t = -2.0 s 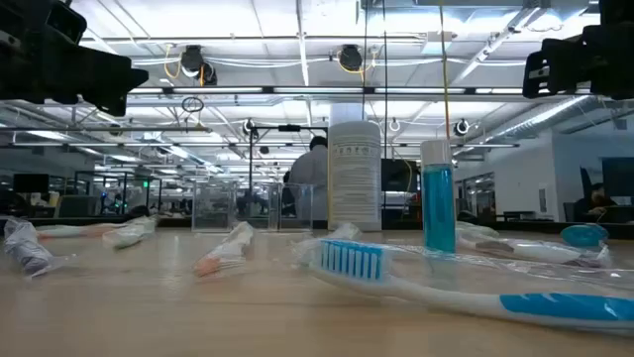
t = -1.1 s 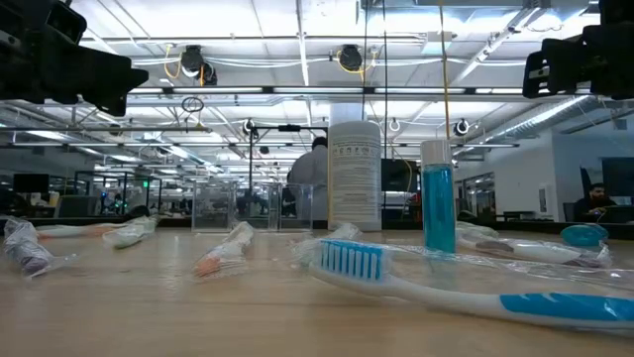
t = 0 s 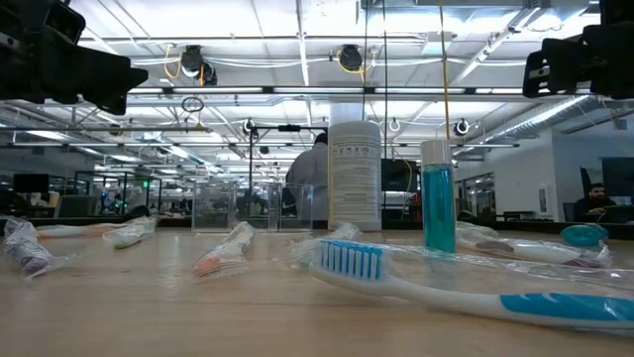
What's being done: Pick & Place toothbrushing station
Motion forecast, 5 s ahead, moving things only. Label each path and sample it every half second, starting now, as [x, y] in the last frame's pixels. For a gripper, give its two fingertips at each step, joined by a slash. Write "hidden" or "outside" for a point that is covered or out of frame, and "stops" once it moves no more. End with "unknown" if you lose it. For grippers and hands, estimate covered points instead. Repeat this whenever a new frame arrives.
wrapped orange toothbrush: [89, 230] [89, 230] [89, 230] [89, 230] [89, 230] [89, 230] [90, 230] [90, 230] [87, 230] [86, 230] [104, 229]
clear plastic organizer: [253, 207] [253, 207] [253, 207] [253, 207] [254, 207] [260, 207] [266, 207] stops
robot's left gripper: [147, 73]/[129, 62] [162, 64]/[156, 48] [158, 60]/[163, 51] [163, 102]/[173, 96] [121, 183]/[137, 183] [128, 219]/[145, 222] [123, 231]/[140, 236] [132, 234]/[133, 235] [149, 210]/[150, 210] [115, 213]/[129, 219] [125, 229]/[144, 234]
robot's right gripper: [584, 47]/[547, 58] [539, 31]/[518, 34] [506, 11]/[510, 18] [454, 26]/[459, 30] [451, 21]/[457, 28] [450, 22]/[454, 31] [449, 25]/[452, 34] stops

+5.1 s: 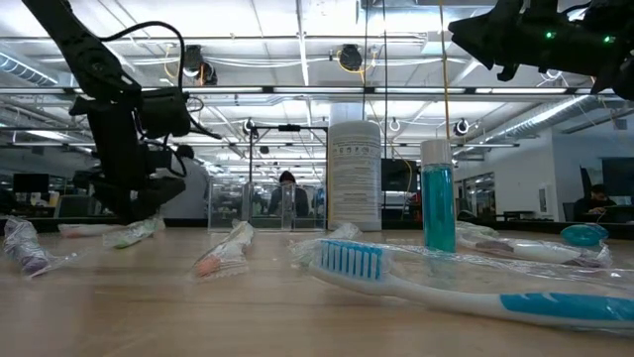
wrapped orange toothbrush: [109, 229] [105, 229] [183, 155] [238, 140] [234, 163] [224, 174] [225, 183] stops
robot's left gripper: [125, 229]/[141, 234] [140, 232]/[142, 232] [236, 132]/[236, 131] [254, 107]/[255, 106] [250, 132]/[252, 132] [236, 131]/[238, 132] [217, 135]/[233, 141] [227, 100]/[243, 96] [219, 144]/[226, 135] [242, 109]/[242, 94] [242, 110]/[243, 95]
robot's right gripper: [448, 26]/[451, 36] [448, 26]/[451, 36] [448, 26]/[452, 36] [448, 25]/[452, 35] [448, 26]/[451, 36] [447, 28]/[450, 38] [447, 28]/[450, 38] [446, 29]/[450, 39] [446, 29]/[450, 40] [445, 31]/[449, 41] [414, 6]/[402, 19]

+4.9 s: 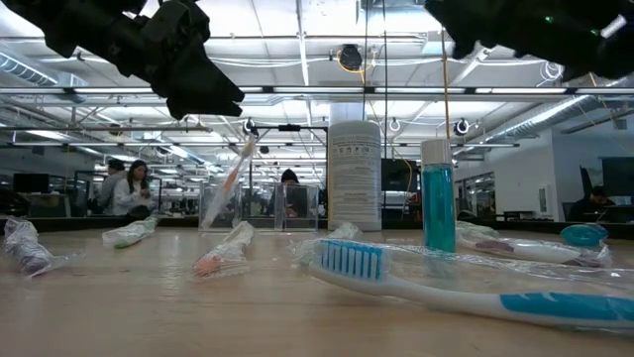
blue mouthwash bottle: [438, 198] [438, 198] [438, 198] [439, 198] [425, 183] [345, 120] [289, 106] [279, 146] [269, 186] [265, 200] [265, 200]
robot's left gripper: [242, 110]/[243, 95] [238, 116]/[239, 103] [238, 117]/[239, 104] [238, 117]/[238, 104] [238, 117]/[238, 104] [240, 113]/[239, 103] [239, 96]/[245, 93] [223, 93]/[230, 92] [222, 94]/[230, 93] [221, 96]/[229, 96] [222, 102]/[229, 97]
robot's right gripper: outside/[421, 5] [443, 17]/[410, 33] [437, 106]/[393, 123] [449, 138]/[400, 155] [437, 155]/[414, 160] [325, 58]/[324, 64] [265, 87]/[269, 90] [258, 151]/[264, 152] [261, 163]/[269, 166] [264, 146]/[273, 149] [357, 162]/[362, 166]

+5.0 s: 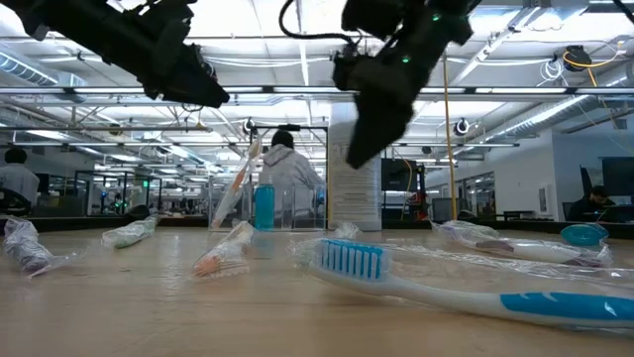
wrapped green toothbrush: [473, 231] [473, 231] [473, 231] [475, 231] [459, 219] [393, 144] [336, 98] [316, 122] [296, 146] [302, 149] [302, 154]
robot's right gripper: [357, 162]/[362, 166] [436, 199]/[448, 197] [445, 221]/[459, 219] [458, 232]/[467, 231] [434, 225]/[436, 226] [352, 100]/[352, 101] [308, 73]/[309, 74] [281, 108]/[282, 109] [286, 123]/[287, 123] [290, 124]/[291, 125] [287, 128]/[288, 128]

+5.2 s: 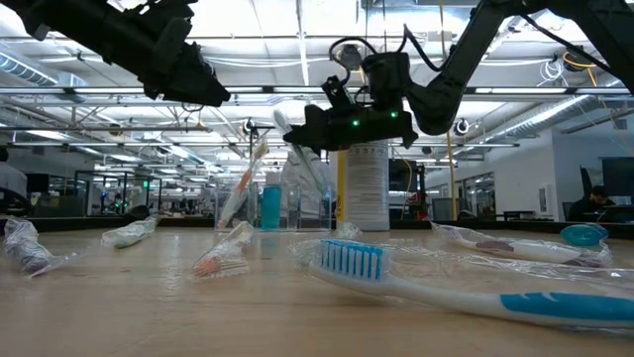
wrapped green toothbrush: [130, 233] [130, 233] [130, 233] [130, 233] [130, 233] [121, 233] [129, 204] [177, 137] [234, 105] [239, 144] [244, 175]
wrapped green toothbrush: [301, 156] [294, 175] [291, 182] stops
robot's left gripper: [223, 101]/[230, 95] [223, 101]/[230, 95] [223, 101]/[230, 95] [223, 108]/[230, 93] [123, 204]/[146, 196] [133, 240]/[155, 239] [142, 234]/[143, 234] [201, 91]/[201, 91] [246, 88]/[247, 88] [256, 136]/[257, 135] [241, 153]/[249, 154]
robot's right gripper: [287, 137]/[288, 138] [290, 143]/[296, 143] [285, 125]/[296, 125] [352, 135]/[357, 135] [380, 141]/[381, 141] [368, 127]/[370, 128] stops

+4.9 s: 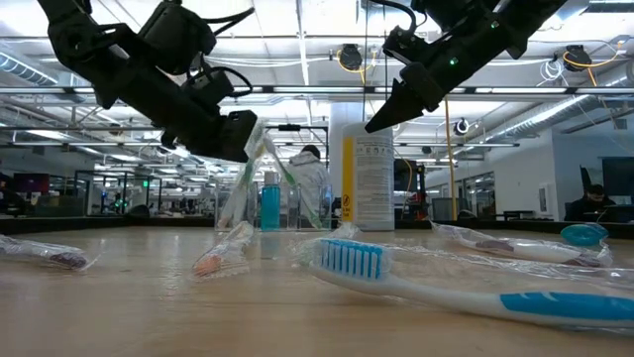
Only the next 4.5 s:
blue mouthwash bottle: [583, 235] [583, 235] [583, 235] [583, 235] [585, 235] [585, 234] [581, 234] [572, 232] [562, 229] [552, 227]
robot's left gripper: [244, 157]/[248, 158] [235, 104]/[247, 102] [233, 109]/[243, 107] [233, 114]/[244, 111] stops
robot's right gripper: [368, 128]/[370, 128] [370, 130]/[373, 131] [502, 166]/[502, 168] [603, 218]/[619, 219] [572, 217]/[598, 217] [570, 217]/[596, 217] [515, 194]/[535, 202] [553, 202]/[573, 205] [572, 239]/[594, 240] [530, 227]/[542, 231]

